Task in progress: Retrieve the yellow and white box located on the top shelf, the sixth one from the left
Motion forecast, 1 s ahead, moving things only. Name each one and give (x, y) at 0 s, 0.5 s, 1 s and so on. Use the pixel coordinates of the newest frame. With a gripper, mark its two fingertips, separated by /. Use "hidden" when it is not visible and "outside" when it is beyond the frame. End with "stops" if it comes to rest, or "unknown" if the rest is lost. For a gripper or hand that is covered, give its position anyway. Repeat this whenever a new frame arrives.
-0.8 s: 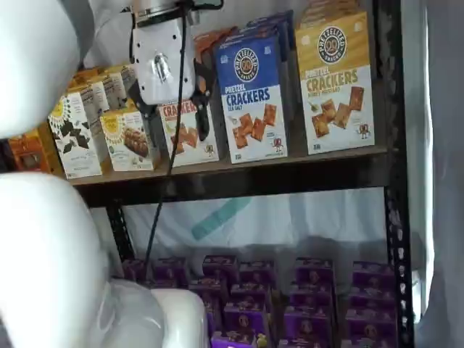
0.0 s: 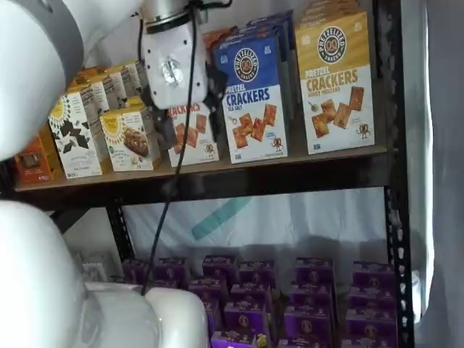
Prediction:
gripper: (175, 142)/(217, 136) (224, 123)/(267, 112) (257, 102)/(300, 90)

